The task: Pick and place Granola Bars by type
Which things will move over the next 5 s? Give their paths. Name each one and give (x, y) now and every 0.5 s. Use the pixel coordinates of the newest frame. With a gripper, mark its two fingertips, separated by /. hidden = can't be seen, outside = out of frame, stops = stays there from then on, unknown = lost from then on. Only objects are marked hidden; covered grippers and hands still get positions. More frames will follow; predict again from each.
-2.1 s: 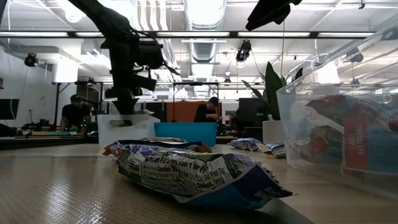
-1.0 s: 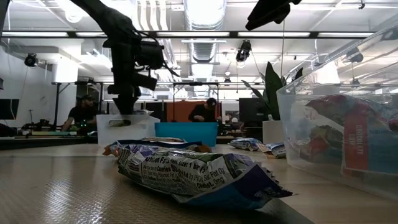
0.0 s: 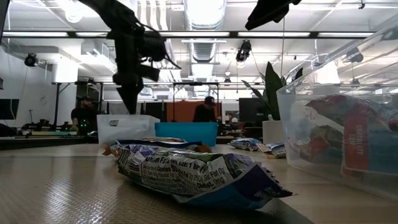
yellow-wrapped granola bar: (281, 150) (281, 150) (281, 150) (281, 150) (281, 150) (281, 150) (281, 150) (287, 149) (284, 134) (259, 80) (227, 18)
robot's left gripper: (132, 110)/(131, 111) (138, 83)/(139, 81) (140, 42)/(142, 36) outside (148, 18)/(146, 1) (148, 27)/(146, 12) (148, 28)/(146, 13) (148, 27)/(146, 12) (149, 26)/(147, 10) (152, 16)/(149, 1) (159, 2)/outside
robot's right gripper: (251, 22)/(248, 28) (247, 13)/(244, 20) outside/(248, 2) (289, 28)/(280, 34) (307, 71)/(298, 75) (308, 96)/(300, 99) (311, 134)/(301, 133) (314, 152)/(306, 150) (302, 142)/(301, 142) (268, 85)/(268, 86) (223, 27)/(223, 27)

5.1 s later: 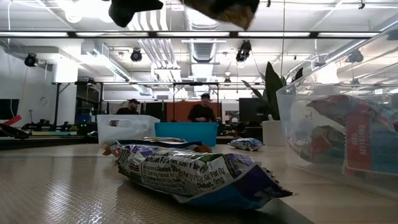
yellow-wrapped granola bar: (221, 6) hidden hidden hidden hidden hidden (155, 38) (142, 85) hidden hidden hidden
robot's left gripper: (160, 4)/outside outside outside outside outside outside (156, 35)/(156, 35) (146, 88)/(146, 88) (139, 112)/(139, 112) (134, 126)/(134, 126) (134, 132)/(134, 133)
robot's right gripper: (216, 14)/(216, 14) outside outside outside outside outside outside outside outside stops

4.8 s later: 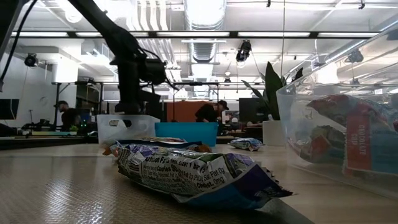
robot's left gripper: (133, 132)/(133, 133) (134, 132)/(133, 133) (132, 130)/(131, 130) (141, 106)/(141, 107) (145, 49)/(146, 40) outside outside (134, 56)/(132, 43) (134, 93)/(130, 87) (137, 128)/(135, 130) (137, 147)/(136, 150)
robot's right gripper: outside outside outside outside outside outside outside outside/(205, 0) outside/(218, 8) (221, 6)/(224, 15) (224, 7)/(226, 17)

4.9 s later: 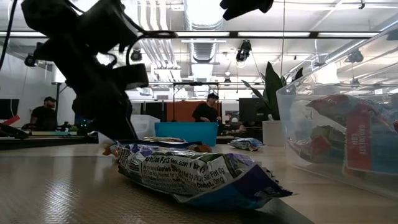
pale-wrapped granola bar: (162, 147) (163, 138) (165, 128) (166, 118) (175, 63) (155, 62) (147, 83) (139, 104) (134, 117) hidden hidden
robot's left gripper: (138, 145)/(136, 148) (136, 149)/(134, 150) (136, 148)/(136, 149) (147, 118)/(147, 118) (156, 66)/(157, 65) (143, 62)/(144, 62) (128, 91)/(128, 91) (126, 107)/(127, 107) (127, 121)/(127, 121) (123, 132)/(124, 132) (125, 119)/(127, 120)

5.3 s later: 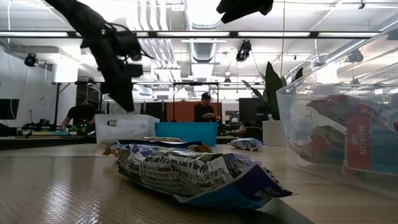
robot's left gripper: (129, 108)/(132, 107) (135, 72)/(137, 66) (117, 64)/(114, 55) (103, 59)/(99, 50) (104, 76)/(102, 69) (107, 80)/(106, 74) (107, 91)/(107, 85) stops
robot's right gripper: (221, 12)/(224, 21) (220, 12)/(224, 20) (219, 11)/(223, 20) (217, 13)/(222, 22) (214, 9)/(218, 18) (214, 9)/(218, 18) (227, 42)/(235, 47) (243, 77)/(254, 78) (251, 116)/(262, 114) (245, 117)/(257, 117) (233, 131)/(247, 131)

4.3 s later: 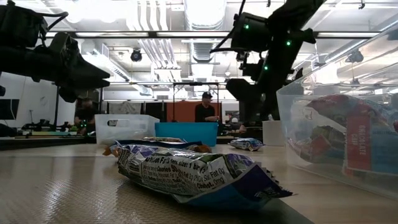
blue and purple granola bar: (246, 144) (246, 144) (246, 144) (246, 144) (243, 139) (234, 121) (224, 97) (213, 73) (209, 93) (205, 112) hidden
robot's right gripper: (248, 118)/(259, 117) (240, 123)/(254, 124) (238, 140)/(252, 138) (239, 146)/(252, 144) (244, 142)/(246, 141) (229, 119)/(230, 119) (207, 79)/(207, 79) (214, 74)/(214, 75) (204, 95)/(205, 95) (198, 116)/(198, 116) (204, 125)/(204, 125)

